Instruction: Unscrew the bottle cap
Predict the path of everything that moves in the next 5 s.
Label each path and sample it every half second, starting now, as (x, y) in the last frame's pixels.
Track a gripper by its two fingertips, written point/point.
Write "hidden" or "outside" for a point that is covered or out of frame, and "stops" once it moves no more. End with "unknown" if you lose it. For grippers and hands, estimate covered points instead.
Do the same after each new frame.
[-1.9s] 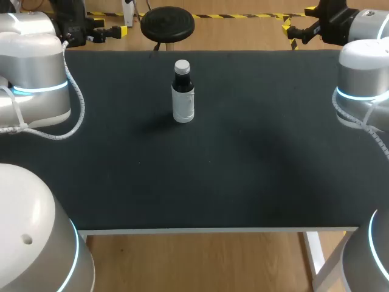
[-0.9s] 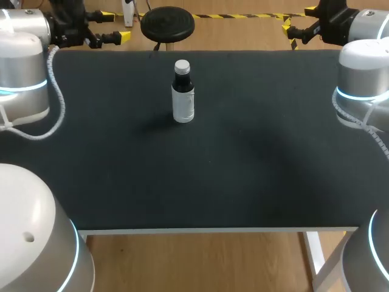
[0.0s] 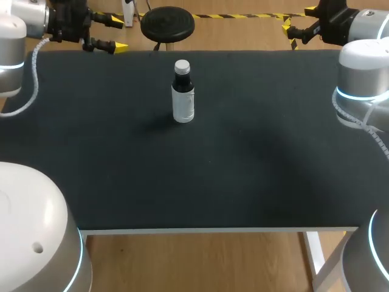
robot's left gripper: (124, 26)/(127, 46) (133, 34)/(134, 53) (150, 51)/(150, 69) (162, 58)/(162, 76) (174, 62)/(172, 79) (183, 64)/(179, 81) (189, 65)/(185, 81) (189, 66)/(186, 83) (191, 68)/(187, 85) (192, 68)/(188, 85) (191, 72)/(189, 80)

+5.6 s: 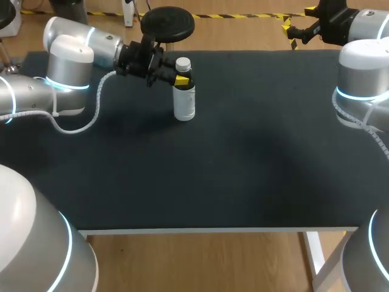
robot's right gripper: (282, 27)/(302, 12) (282, 27)/(302, 12) (282, 27)/(302, 12) (282, 27)/(302, 12) (282, 27)/(302, 12) (278, 29)/(297, 13) (259, 34)/(269, 16) (250, 43)/(251, 25) (237, 47)/(232, 31) (219, 52)/(215, 35) (205, 59)/(202, 42)

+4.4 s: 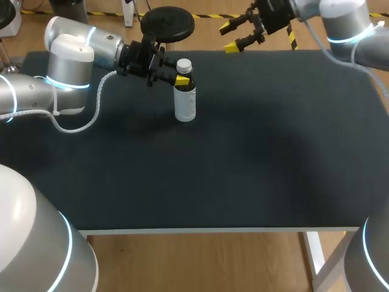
robot's right gripper: (223, 50)/(219, 34) (207, 57)/(203, 40) (204, 61)/(200, 43) (206, 58)/(203, 42) (198, 66)/(195, 49) (191, 69)/(188, 52) (188, 71)/(184, 54) (182, 71)/(179, 54) (180, 73)/(176, 56) (180, 73)/(176, 57) (179, 70)/(177, 63)

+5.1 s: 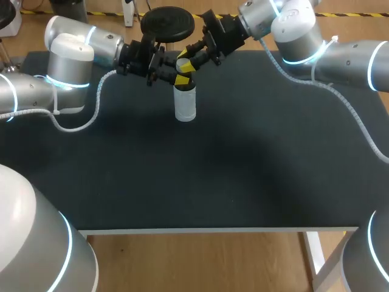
robot's right gripper: (179, 71)/(177, 63) (179, 71)/(174, 64) (178, 70)/(170, 63) (183, 71)/(173, 64) (185, 72)/(174, 64) (186, 73)/(167, 63) (187, 74)/(170, 64) (191, 73)/(177, 61) (183, 75)/(176, 59) (180, 76)/(180, 57) (182, 75)/(182, 56)

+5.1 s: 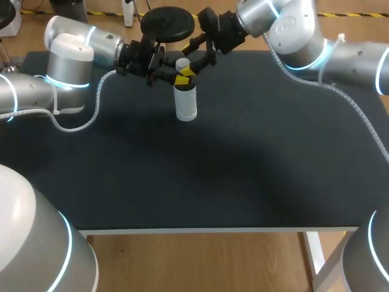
robot's right gripper: (181, 74)/(181, 56) (179, 73)/(180, 57) (180, 71)/(180, 63) (181, 71)/(177, 62) (182, 69)/(174, 62) (184, 70)/(174, 63) (187, 71)/(177, 64) (191, 74)/(173, 63) (192, 72)/(171, 60) (189, 73)/(171, 61) (188, 73)/(172, 60)

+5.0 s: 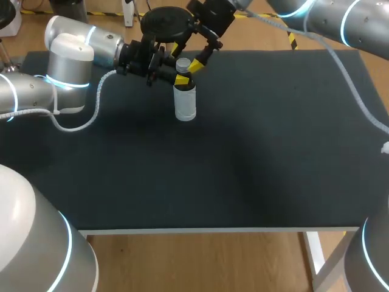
white bottle cap: (184, 65) (184, 65) (184, 65) (184, 65) (184, 65) (184, 66) (183, 65) (182, 65) (185, 62) (192, 56) (200, 50)
robot's right gripper: (188, 73)/(172, 60) (182, 76)/(173, 59) (179, 78)/(174, 57) (179, 79)/(175, 59) (179, 78)/(175, 59) (178, 73)/(176, 64) (180, 73)/(175, 65) (181, 73)/(172, 66) (183, 73)/(173, 67) (185, 71)/(173, 67) (195, 62)/(183, 59)

